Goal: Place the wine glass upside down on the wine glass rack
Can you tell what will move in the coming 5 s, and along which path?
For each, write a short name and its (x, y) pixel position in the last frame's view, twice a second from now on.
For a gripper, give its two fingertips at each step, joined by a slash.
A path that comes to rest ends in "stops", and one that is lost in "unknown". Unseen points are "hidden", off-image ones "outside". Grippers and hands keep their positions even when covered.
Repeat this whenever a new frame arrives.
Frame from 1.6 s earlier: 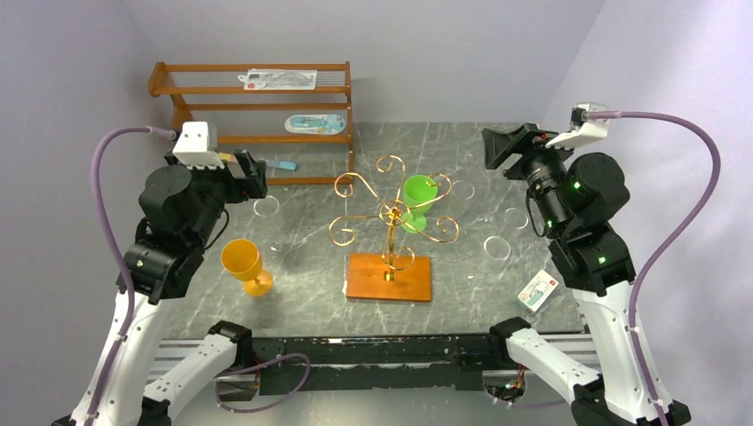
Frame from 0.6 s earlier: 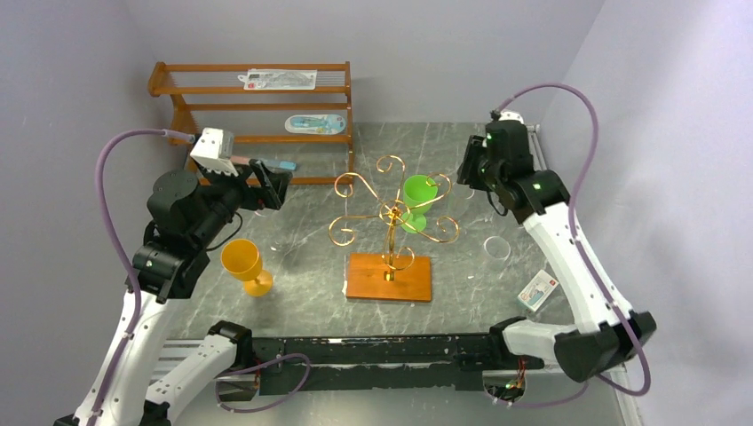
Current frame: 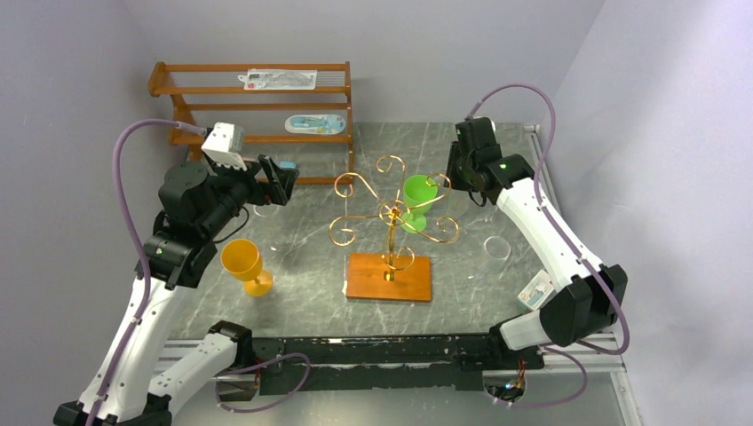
clear wine glass: (455, 205) (461, 180) (468, 155) (436, 136) (377, 127) (317, 119) (296, 120) (289, 125) (285, 131) (293, 131) (294, 125)
robot's left gripper: (262, 165)/(297, 171) (263, 165)/(298, 171) (267, 152)/(299, 158) (298, 124)/(316, 129) (312, 109)/(311, 95) (300, 134)/(291, 117) (268, 121)/(259, 106) (269, 128)/(262, 108) (277, 124)/(269, 109) (278, 115)/(277, 114) (294, 111)/(293, 109)
robot's right gripper: (447, 180)/(458, 182) (451, 184)/(452, 184) (473, 150)/(473, 151) (495, 96)/(496, 96) (435, 73)/(435, 73) (351, 110)/(351, 110) (323, 140)/(324, 140) (326, 138)/(326, 138) (325, 148)/(325, 147) (328, 150)/(328, 150) (345, 161)/(366, 145)

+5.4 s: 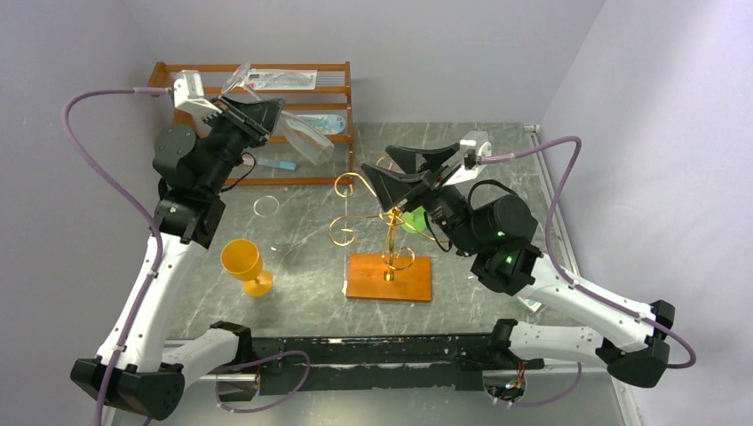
clear wine glass: (285, 121) (301, 155) (312, 183) (320, 211) (334, 219) (348, 219) (356, 216) (358, 210) (354, 199) (350, 201) (347, 202)
robot's left gripper: (278, 102)/(281, 101) (311, 149)/(313, 151) (323, 174)/(325, 177) (332, 207)/(333, 210) (346, 217)/(346, 221) (356, 218)/(356, 221) (371, 218)/(371, 221) (372, 202)/(373, 205) (369, 191)/(371, 193) (361, 193)/(363, 194) (354, 197)/(358, 202)
robot's right gripper: (364, 163)/(387, 146) (342, 171)/(364, 151) (349, 179)/(373, 162) (368, 180)/(392, 163) (370, 188)/(393, 172) (372, 190)/(395, 174) (380, 189)/(403, 173) stops

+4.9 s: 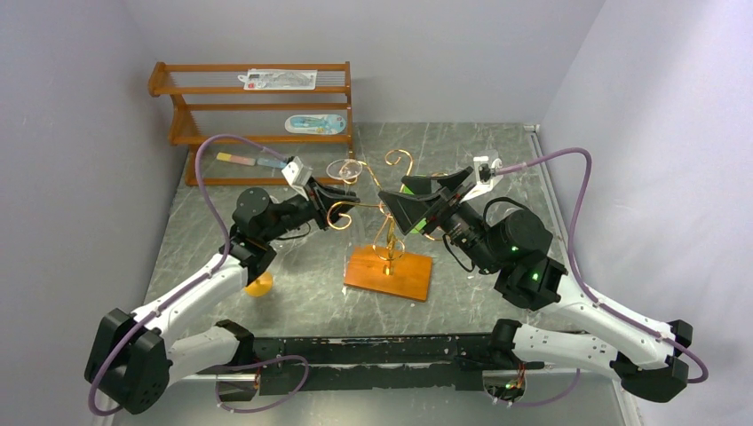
clear wine glass: (347, 202) (348, 202) (348, 202) (348, 202) (347, 202) (345, 202) (345, 202) (344, 201) (344, 194) (335, 187) (329, 177)
gold wine glass rack with wooden base: (389, 228) (389, 228) (389, 228) (389, 228) (388, 228) (387, 227) (387, 227) (386, 222) (385, 214) (376, 201) (369, 195)
robot's left gripper: (356, 196)/(358, 199) (341, 201)/(351, 210) (320, 207)/(337, 216) (292, 199)/(321, 204) (286, 193)/(313, 194) (295, 200)/(320, 199) (335, 209)/(339, 209) (338, 207)/(339, 207) (336, 197)/(338, 198) (323, 190)/(325, 190) (319, 179)/(322, 179)
robot's right gripper: (382, 190)/(403, 176) (388, 189)/(410, 176) (428, 177)/(452, 178) (428, 216)/(447, 220) (422, 215)/(427, 218) (412, 209)/(414, 211) (411, 208)/(412, 210) (407, 204)/(408, 206) (404, 198)/(405, 199) (391, 195)/(393, 197) (392, 190)/(405, 198)

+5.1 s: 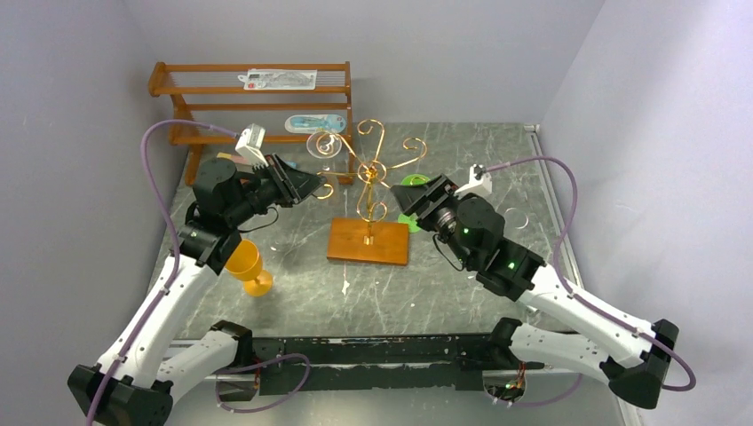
green wine glass: (414, 201) (412, 201) (413, 201) (412, 201) (415, 191) (430, 166) (442, 138) (434, 128) (433, 132) (435, 139) (423, 150)
robot's left gripper: (319, 178)/(322, 178) (311, 179)/(318, 179) (294, 180)/(315, 180) (260, 177)/(288, 177) (250, 175)/(280, 177) (247, 173)/(278, 175) (256, 161)/(284, 160) (313, 134)/(320, 132) (404, 137)/(404, 137) (414, 129)/(412, 130) (404, 122)/(403, 124)
robot's right gripper: (394, 186)/(409, 196) (431, 177)/(451, 189) (441, 181)/(463, 195) (421, 194)/(437, 202) (432, 190)/(433, 190) (449, 171)/(449, 172) (482, 143)/(483, 143) (470, 135)/(470, 135) (468, 135)/(469, 135) (474, 142)/(474, 142) (450, 155)/(450, 155)

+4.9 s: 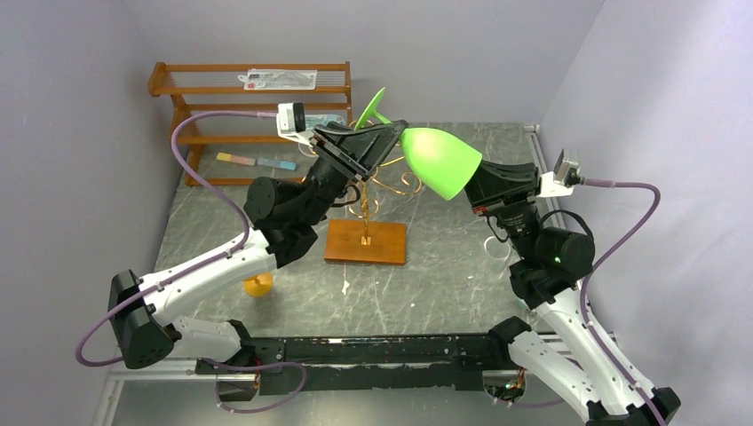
green wine glass: (424, 149) (415, 155) (386, 180) (362, 216) (338, 226) (330, 223) (324, 221) (328, 207) (327, 208) (330, 211) (333, 213)
robot's left gripper: (406, 123)/(404, 125) (395, 124)/(395, 124) (375, 148)/(375, 149) (362, 195)/(362, 196) (344, 212)/(345, 214) (337, 212)/(338, 214) (333, 209)/(334, 210) (322, 202)/(337, 219) (297, 216)/(319, 236) (324, 221)/(336, 222) (322, 210)/(327, 209)
robot's right gripper: (454, 153)/(455, 153) (442, 163)/(443, 160) (432, 195)/(448, 176) (424, 229)/(433, 198) (404, 198)/(409, 185) (351, 190)/(358, 188) (335, 200)/(338, 200) (337, 201)/(337, 201) (336, 198)/(336, 199) (337, 204)/(337, 204) (338, 208)/(338, 208)

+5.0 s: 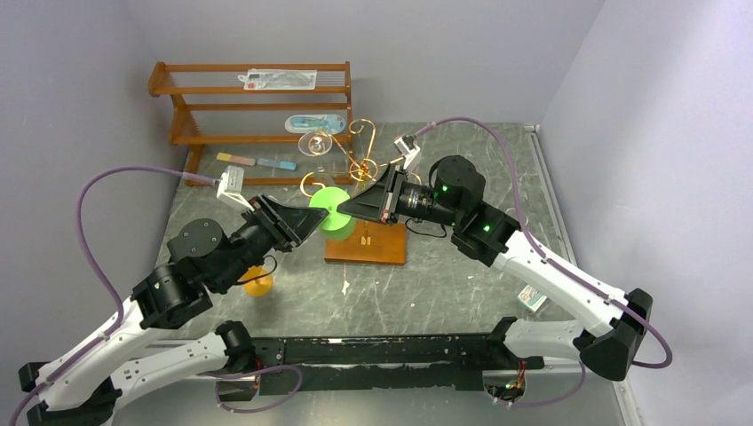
green wine glass: (333, 213) (336, 212) (335, 209) (327, 199) (318, 190) (310, 190) (313, 198) (315, 203) stops
robot's left gripper: (322, 210)/(327, 209) (325, 205)/(325, 205) (330, 201)/(330, 201) (325, 188)/(325, 188) (315, 174)/(315, 174) (300, 176)/(300, 176) (303, 188)/(303, 188) (310, 193)/(314, 188) (296, 216)/(312, 200) (256, 211)/(281, 202) (264, 202)/(294, 205)
robot's right gripper: (338, 208)/(338, 208) (340, 209)/(343, 210) (351, 197)/(363, 203) (367, 183)/(382, 189) (378, 180)/(391, 186) (378, 181)/(392, 187) (381, 179)/(395, 186) (382, 180)/(397, 188) (386, 187)/(405, 193) (430, 192)/(459, 199) (462, 228)/(493, 239)

